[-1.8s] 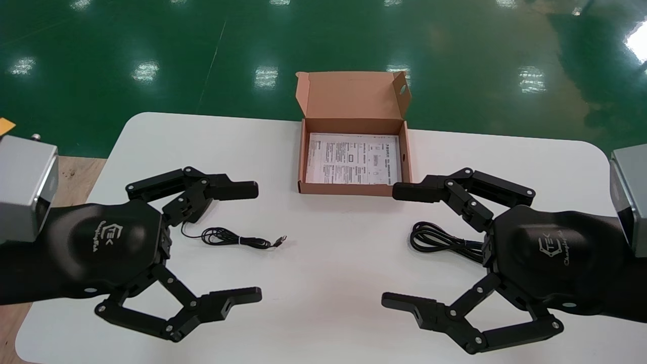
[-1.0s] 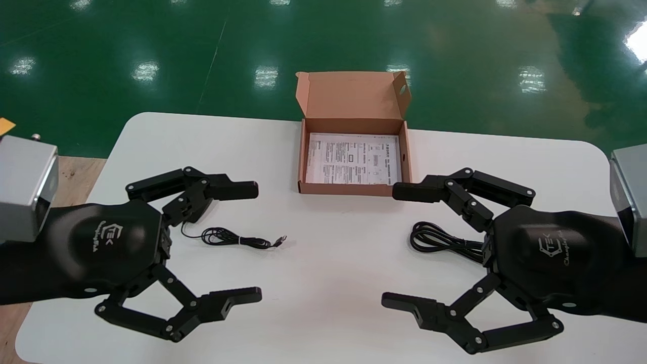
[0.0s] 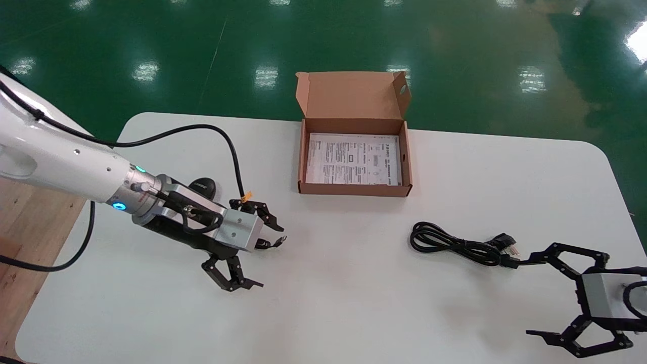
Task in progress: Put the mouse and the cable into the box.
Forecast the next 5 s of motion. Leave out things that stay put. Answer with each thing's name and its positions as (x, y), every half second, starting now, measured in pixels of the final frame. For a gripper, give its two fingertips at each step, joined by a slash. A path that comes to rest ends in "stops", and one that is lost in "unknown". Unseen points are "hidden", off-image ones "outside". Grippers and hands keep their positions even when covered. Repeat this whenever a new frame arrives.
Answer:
black wired mouse: (198, 201) (198, 201) (198, 201) (198, 201) (198, 201) (198, 201) (198, 201) (198, 199) (202, 118) (206, 37) (219, 3)
black bundled power cable: (465, 246) (465, 246) (465, 246) (465, 246) (465, 246) (465, 246) (463, 248) (467, 243) (420, 199) (374, 156) (360, 135)
robot's left gripper: (257, 277)/(275, 235) (237, 257)/(253, 220) (226, 265)/(242, 228) (224, 264)/(240, 228) (224, 263)/(240, 229) (229, 258)/(240, 235) (234, 251)/(238, 242) (234, 223)/(235, 221) (221, 98)/(222, 95) outside outside
robot's right gripper: (527, 316)/(518, 263) (508, 298)/(498, 251) (500, 284)/(493, 240) (494, 275)/(490, 233) (493, 273)/(488, 235) (489, 267)/(486, 241) (485, 259)/(484, 249) (486, 237)/(486, 231) (460, 154)/(460, 150) (389, 130)/(388, 125) (380, 129)/(380, 125)

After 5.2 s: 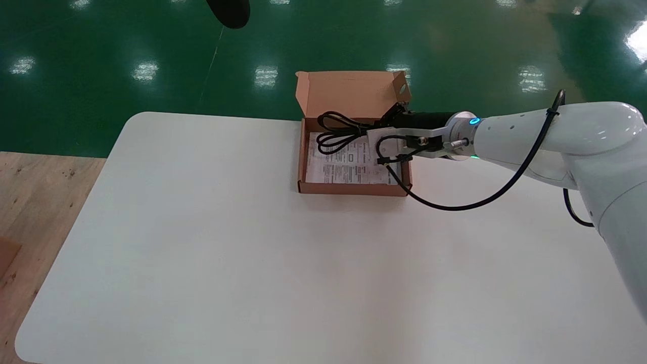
black wired mouse: (227, 3) (201, 13) (267, 54) (332, 95) (382, 136) (370, 178) (367, 177) (364, 175) stops
black bundled power cable: (363, 132) (345, 159) stops
robot's left gripper: outside outside outside (381, 57)/(382, 54) (420, 113)/(421, 110) (392, 145)/(393, 143) (364, 149)/(365, 147) (344, 160)/(345, 158) (345, 167)/(347, 160) (358, 201)/(357, 176) (356, 218)/(346, 176)
robot's right gripper: (378, 130)/(378, 126) (364, 148)/(364, 145) (380, 139)/(379, 130) (477, 87)/(484, 60) (551, 92)/(568, 47) (566, 99)/(583, 49) (595, 106)/(613, 54) (601, 112)/(618, 60) (593, 112)/(611, 61) (529, 118)/(550, 69) (470, 136)/(492, 87)

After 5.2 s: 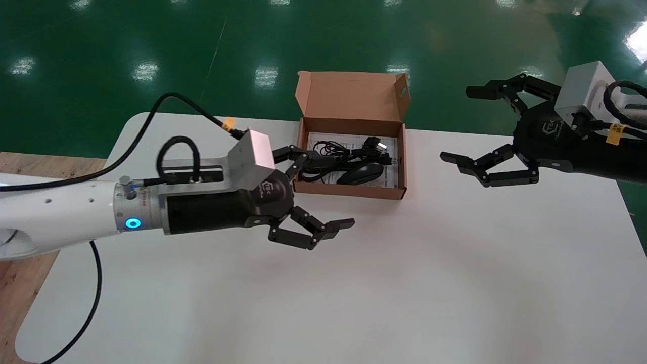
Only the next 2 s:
robot's left gripper: (346, 222)/(334, 173) (301, 244)/(290, 180) (246, 298)/(245, 211) stops
robot's right gripper: (452, 147)/(473, 97) (415, 198)/(431, 139) (398, 288)/(403, 203) (398, 290)/(403, 205) (399, 283)/(405, 200)

